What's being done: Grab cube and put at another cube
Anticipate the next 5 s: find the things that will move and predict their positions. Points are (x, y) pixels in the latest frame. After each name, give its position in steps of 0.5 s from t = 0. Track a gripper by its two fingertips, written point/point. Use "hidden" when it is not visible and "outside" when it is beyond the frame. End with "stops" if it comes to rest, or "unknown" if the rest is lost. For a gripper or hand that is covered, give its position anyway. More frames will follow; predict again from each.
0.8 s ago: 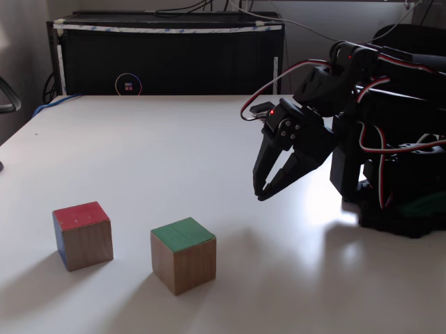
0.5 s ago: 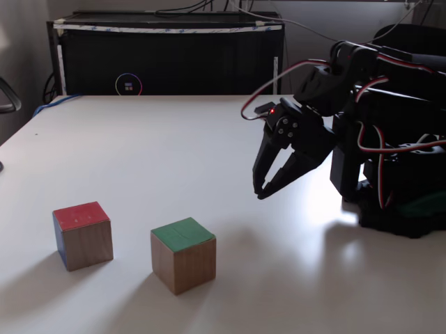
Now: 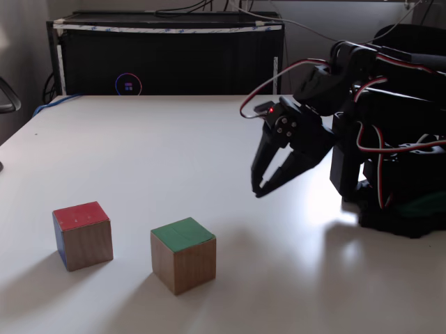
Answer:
green-topped wooden cube: (183, 255) (183, 255) (183, 255) (183, 255) (183, 255) (184, 255) (183, 246) (143, 196) (102, 175) (87, 177) (84, 180)
gripper: (257, 197)/(257, 197) (231, 140)/(208, 122) (228, 162)/(165, 153) (226, 215)/(155, 233) (210, 240)/(137, 261) (208, 258)/(159, 276) (207, 260)/(168, 274) (168, 196)/(121, 198) (123, 193)/(76, 191) (110, 187)/(65, 183) (106, 195)/(62, 191)

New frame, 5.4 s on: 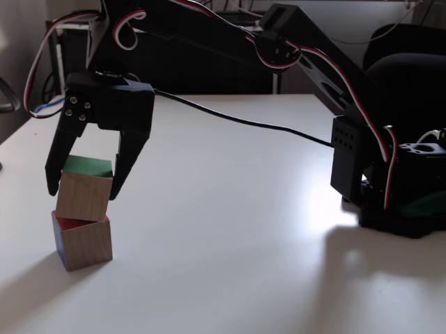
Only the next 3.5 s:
gripper: (107, 201)/(62, 198) (107, 202)/(49, 198) (123, 173)/(41, 165) (251, 17)/outside (226, 133)/(224, 130) (248, 198)/(248, 198) (263, 206)/(263, 206) (263, 206)/(263, 206)

